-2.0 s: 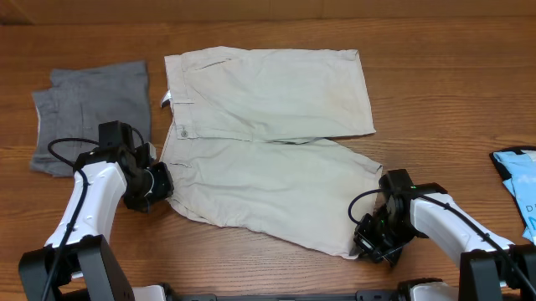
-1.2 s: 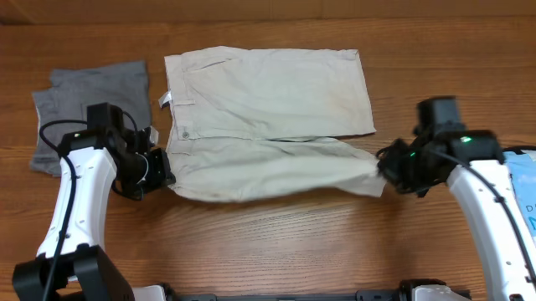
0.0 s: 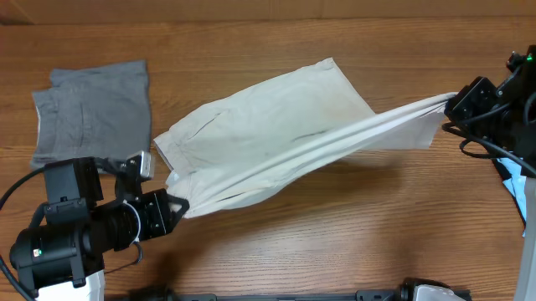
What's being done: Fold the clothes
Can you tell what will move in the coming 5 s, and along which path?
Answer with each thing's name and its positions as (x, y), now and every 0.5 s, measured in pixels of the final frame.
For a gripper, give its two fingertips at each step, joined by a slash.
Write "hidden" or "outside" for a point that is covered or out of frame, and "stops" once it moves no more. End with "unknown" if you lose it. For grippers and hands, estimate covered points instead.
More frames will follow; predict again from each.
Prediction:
beige shorts: (283, 138) (262, 162) (260, 168) (260, 168) (260, 168) (263, 159) (266, 151) (267, 144) (264, 140) (261, 141) (258, 141)
robot's left gripper: (183, 205)/(184, 205) (167, 215)/(168, 215) (168, 209)/(169, 209) (168, 207)/(168, 207) (168, 207)/(168, 207) (169, 209)/(170, 208) (177, 209)/(178, 209) (149, 171)/(149, 171) (153, 151)/(154, 151) (147, 155)/(155, 151) (142, 163)/(162, 153)
robot's right gripper: (449, 104)/(451, 106) (438, 101)/(439, 101) (379, 174)/(390, 182) (342, 195)/(358, 207) (350, 194)/(353, 196) (381, 160)/(381, 160) (394, 113)/(394, 113) (362, 81)/(362, 81) (349, 74)/(350, 74) (358, 63)/(376, 75) (364, 89)/(384, 101)

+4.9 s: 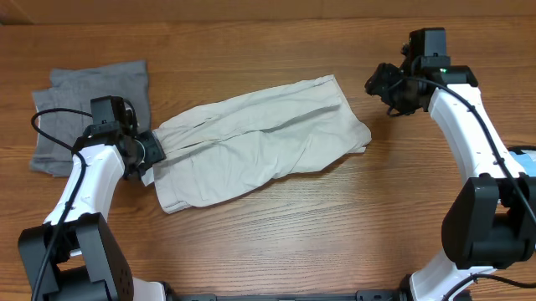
robot's left gripper: (140, 161)/(160, 151) (151, 159)/(170, 151) (155, 163)/(175, 156) (158, 163)/(183, 158) (186, 128)/(210, 137) (198, 136)/(198, 136) (164, 113)/(188, 117) (177, 146)/(201, 148) (181, 198)/(206, 195) (194, 211)/(194, 211) (183, 209)/(183, 209)
robot's right gripper: (366, 87)/(387, 99) (324, 98)/(342, 108) (311, 77)/(318, 82) (333, 86)/(346, 95) (362, 129)/(378, 144) (365, 142)/(365, 142) (383, 128)/(399, 138) (377, 126)/(393, 137) (368, 123)/(383, 133) (372, 125)/(378, 129) (365, 129)/(382, 140)

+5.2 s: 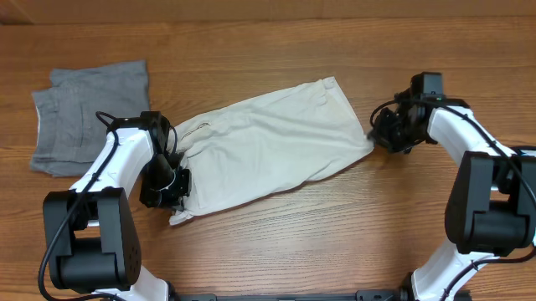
robot's left gripper: (180, 210)/(181, 210) (171, 211)/(172, 211) (171, 210)/(171, 210) (168, 186)/(191, 181) (165, 165)/(188, 162) (169, 161)/(171, 161) (164, 156)/(165, 156) (150, 148)/(164, 147) (158, 136)/(172, 134) (181, 139)/(185, 140) (149, 135)/(167, 133)
robot's right gripper: (369, 139)/(370, 139) (383, 134)/(401, 148) (377, 160)/(385, 167) (356, 97)/(370, 102) (319, 112)/(334, 114) (331, 106)/(331, 106) (347, 78)/(347, 78) (345, 80)/(351, 82) (366, 119)/(374, 124) (339, 153)/(344, 155) (364, 171)/(365, 171)

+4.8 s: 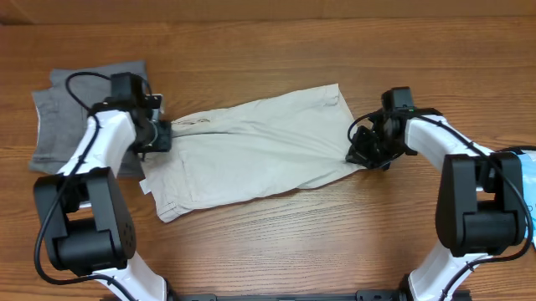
beige shorts: (256, 151) (278, 157) (283, 159) (270, 164) (268, 166) (270, 166) (271, 165) (272, 165) (272, 165) (271, 164) (267, 163)
robot's left gripper: (153, 144)/(167, 143) (170, 143)/(188, 139) (210, 205)/(215, 204) (174, 204)/(176, 202) (142, 167)/(167, 156) (146, 143)/(165, 136) (201, 130)/(202, 130) (187, 135)/(195, 130) (150, 136)/(171, 126) (173, 134)/(186, 129) (181, 136)/(182, 135)
robot's right gripper: (350, 161)/(350, 161) (379, 166)/(384, 170) (333, 150)/(343, 155) (351, 166)/(356, 171) (366, 138)/(380, 149) (361, 137)/(377, 147) stops

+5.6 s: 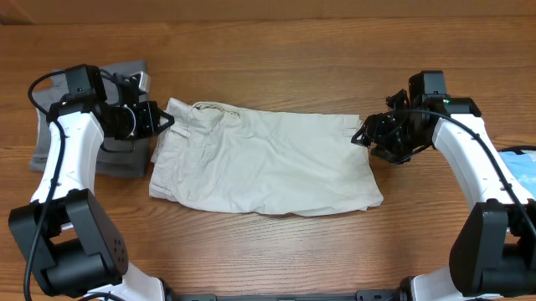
robot's left gripper: (170, 121)/(171, 121) (173, 125)/(190, 124) (163, 147)/(197, 142) (175, 168)/(179, 168) (167, 169)/(167, 169) (167, 166)/(171, 165) (168, 165)/(173, 163) (163, 165)/(177, 162) (159, 166)/(181, 160) stops
robot's right gripper: (352, 142)/(371, 152) (339, 147)/(359, 155) (344, 162)/(366, 171) (358, 192)/(368, 197) (382, 182)/(392, 188) (367, 197)/(369, 199) (358, 176)/(359, 177) (340, 173)/(351, 180) (383, 189)/(390, 197) (376, 210)/(382, 216) (360, 199)/(369, 211)

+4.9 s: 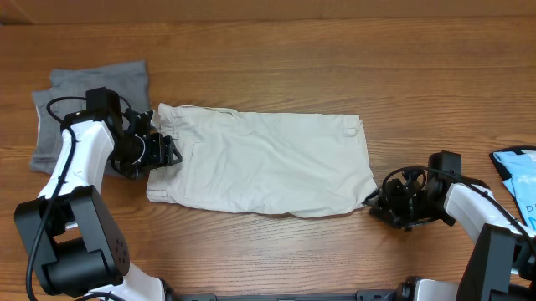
beige shorts: (262, 162) (262, 162) (262, 162) (263, 162) (268, 160) (270, 161) (271, 161) (271, 160) (271, 159) (274, 158) (276, 158)
robot's left gripper: (159, 165)/(181, 159) (160, 166)/(184, 159) (161, 166)/(186, 158) (160, 168)/(188, 159) (172, 173)/(182, 171) (163, 168)/(163, 168) (161, 170)/(161, 170) (159, 171)/(159, 171) (150, 172)/(171, 163) (158, 167)/(177, 161) (158, 164)/(176, 158)
robot's right gripper: (362, 202)/(370, 212) (357, 195)/(367, 208) (358, 210)/(362, 215) (368, 206)/(368, 206) (373, 200)/(373, 200) (387, 204)/(387, 204) (391, 197)/(391, 197) (396, 185)/(396, 185) (387, 169)/(400, 183) (381, 168)/(381, 169) (402, 177)/(413, 189)

